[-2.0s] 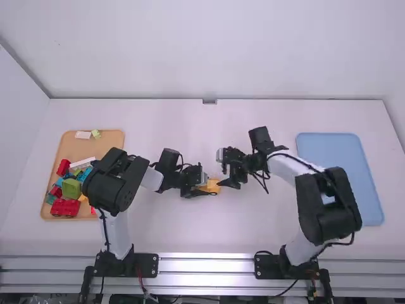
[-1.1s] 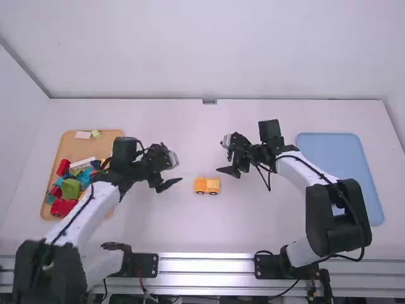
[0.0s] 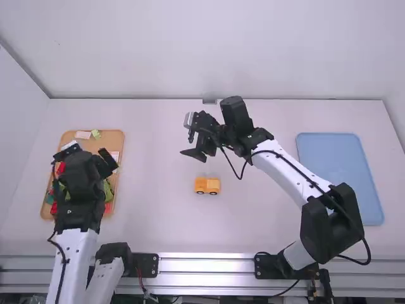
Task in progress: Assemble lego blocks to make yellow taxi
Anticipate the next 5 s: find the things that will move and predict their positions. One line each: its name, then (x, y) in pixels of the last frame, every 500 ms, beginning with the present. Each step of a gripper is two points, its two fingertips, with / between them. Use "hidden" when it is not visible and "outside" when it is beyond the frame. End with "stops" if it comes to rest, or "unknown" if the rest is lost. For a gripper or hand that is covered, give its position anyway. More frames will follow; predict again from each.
robot's left gripper: (74, 168)/(101, 151) (64, 166)/(91, 151) (92, 165)/(106, 162) (101, 163)/(111, 162) (102, 162)/(112, 161) (103, 161)/(111, 161) (101, 163)/(110, 163) (98, 166)/(107, 165) (98, 165)/(107, 164) (100, 168)/(109, 167) (100, 168)/(110, 166)
robot's right gripper: (181, 151)/(187, 124) (186, 148)/(193, 121) (189, 142)/(197, 115) (189, 141)/(198, 115) (189, 142)/(198, 116) (189, 142)/(198, 116) stops

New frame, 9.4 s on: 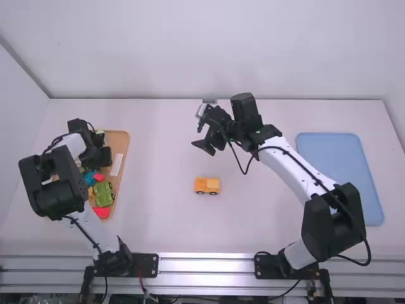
yellow curved lego block: (105, 165) hidden hidden hidden hidden (191, 142) (201, 141) (204, 139) (204, 139) (210, 139) (211, 141)
robot's left gripper: (103, 164)/(111, 163) (106, 167)/(112, 166) (106, 165)/(111, 164) (103, 149)/(108, 149) (158, 146)/(163, 149) (183, 143)/(187, 147) (198, 142)/(202, 145) (200, 139)/(205, 142) (196, 137)/(209, 145) (194, 135)/(209, 151) (203, 140)/(205, 162)
robot's right gripper: (193, 142)/(203, 117) (193, 142)/(203, 117) (193, 142)/(203, 117) (195, 137)/(207, 114) (193, 141)/(201, 124) (202, 141)/(206, 123) (202, 142)/(206, 132) (198, 140)/(203, 132) (199, 137)/(201, 133) (212, 134)/(212, 129) (211, 139)/(210, 133)

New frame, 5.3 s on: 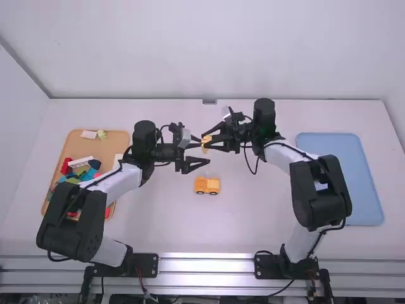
yellow curved lego block: (206, 144) (206, 144) (205, 143) (204, 154) (186, 171) (181, 182) stops
robot's left gripper: (206, 143)/(209, 161) (206, 143)/(208, 153) (206, 145)/(207, 151) (205, 153)/(208, 159) (178, 173)/(180, 179) (176, 182)/(176, 188) (181, 171)/(180, 194) (173, 160)/(175, 184) (174, 161)/(176, 185) (174, 160)/(175, 184) (175, 166)/(180, 190)
robot's right gripper: (205, 144)/(203, 137) (205, 144)/(203, 138) (205, 144)/(203, 138) (206, 142)/(206, 121) (218, 128)/(227, 112) (217, 128)/(226, 112) (217, 127)/(227, 111) (217, 137)/(228, 117) (217, 165)/(217, 137) (233, 174)/(233, 146) (220, 171)/(223, 145)

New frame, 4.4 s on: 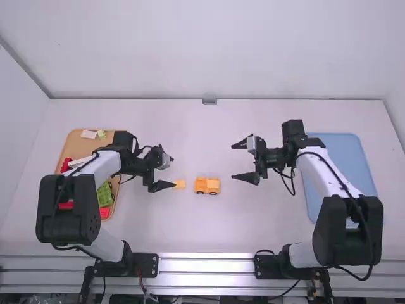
yellow curved lego block: (179, 184) (179, 184) (179, 184) (179, 184) (180, 184) (180, 184) (185, 183) (195, 182) (199, 181) stops
robot's left gripper: (174, 160)/(175, 185) (175, 166)/(179, 190) (178, 171)/(182, 194) (179, 177)/(181, 191) (179, 179)/(180, 191) (181, 182)/(182, 189) (183, 176)/(183, 183) (201, 177)/(200, 185) (200, 177)/(200, 184) (200, 178)/(200, 185) (201, 180)/(201, 187)
robot's right gripper: (232, 176)/(232, 147) (221, 170)/(224, 143) (217, 181)/(219, 157) (220, 178)/(223, 154) (218, 178)/(220, 155) (218, 178)/(220, 154) (220, 177)/(223, 154) (211, 193)/(211, 171) (207, 195)/(211, 171) (208, 194)/(210, 172) (206, 193)/(207, 177)

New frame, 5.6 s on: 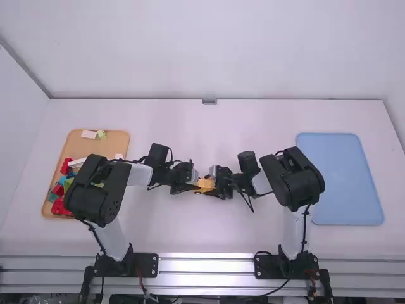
robot's left gripper: (200, 180)/(200, 187) (200, 180)/(200, 187) (201, 176)/(200, 191) (201, 175)/(200, 197) (198, 178)/(197, 189) (201, 184)/(201, 184) (201, 184)/(201, 184) (197, 159)/(198, 184) (171, 142)/(180, 166) stops
robot's right gripper: (204, 192)/(205, 178) (204, 192)/(205, 178) (204, 197)/(206, 175) (205, 197)/(207, 174) (205, 193)/(205, 179) (205, 193)/(205, 180) (205, 193)/(205, 179) (205, 192)/(206, 178) (205, 187)/(206, 172) (220, 187)/(225, 166) (211, 154)/(218, 129)

